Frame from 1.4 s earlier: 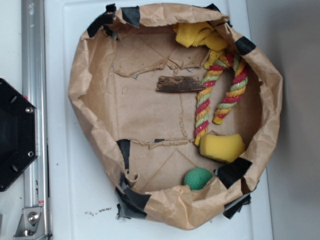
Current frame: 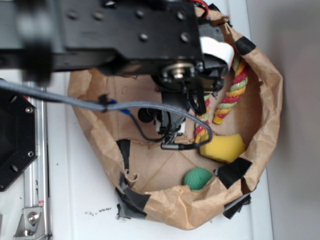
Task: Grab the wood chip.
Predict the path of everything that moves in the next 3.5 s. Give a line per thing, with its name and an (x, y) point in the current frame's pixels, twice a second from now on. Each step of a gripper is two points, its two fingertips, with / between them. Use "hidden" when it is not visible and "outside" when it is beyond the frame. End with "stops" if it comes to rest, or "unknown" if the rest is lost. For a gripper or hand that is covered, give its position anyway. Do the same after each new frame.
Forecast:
brown wood chip: hidden (180, 84) (180, 84) hidden hidden hidden hidden (173, 76)
robot's right gripper: (177, 55)/(175, 103) (172, 50)/(169, 92) (172, 50)/(168, 92) (176, 55)/(173, 96) (189, 62)/(185, 100) (188, 71)/(186, 96) (184, 69)/(182, 93) (175, 47)/(171, 78)

